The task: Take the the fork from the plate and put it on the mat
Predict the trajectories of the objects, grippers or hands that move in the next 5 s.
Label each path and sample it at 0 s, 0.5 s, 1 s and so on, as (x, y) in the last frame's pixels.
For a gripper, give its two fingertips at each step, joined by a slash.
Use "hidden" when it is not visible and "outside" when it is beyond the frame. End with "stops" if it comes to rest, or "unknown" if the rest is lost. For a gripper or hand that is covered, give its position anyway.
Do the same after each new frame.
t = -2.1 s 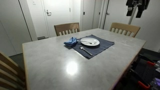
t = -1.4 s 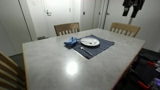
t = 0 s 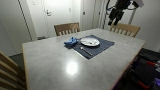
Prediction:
gripper: (114, 25)/(110, 25) (101, 28)/(97, 29) (89, 32)/(86, 35) (87, 37)/(86, 39) (87, 35)/(86, 37) (87, 36)/(86, 38) (85, 36)/(85, 39) (85, 40)/(85, 43) (87, 42)/(87, 44) (87, 43)/(87, 43) (89, 42)/(89, 43)

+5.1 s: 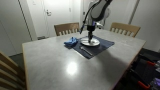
silver fork: (89, 41) (90, 37) (90, 35) (91, 35) (92, 34) (93, 33) (94, 33) stops
gripper: (89, 42)/(89, 42) (90, 38)/(90, 38) (90, 36)/(90, 37) (90, 37)/(91, 37) (92, 35)/(93, 35) (92, 34)/(93, 34) (92, 33)/(93, 34) (94, 34)/(94, 34) (93, 33)/(94, 34) (93, 32)/(93, 32) (93, 32)/(93, 32)

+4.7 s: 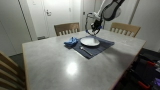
silver fork: (94, 33) (94, 33) (93, 33) (90, 33) (94, 35) (98, 35) (100, 36) (101, 39) (101, 41) stops
gripper: (93, 32)/(93, 32) (92, 32)/(93, 32) (92, 32)/(92, 32) (87, 33)/(88, 33) (92, 35)/(92, 35) (98, 35)/(99, 35) (99, 37)/(99, 37) (99, 40)/(100, 39) (99, 41)/(100, 40) (99, 41)/(101, 40) (97, 38)/(102, 36)

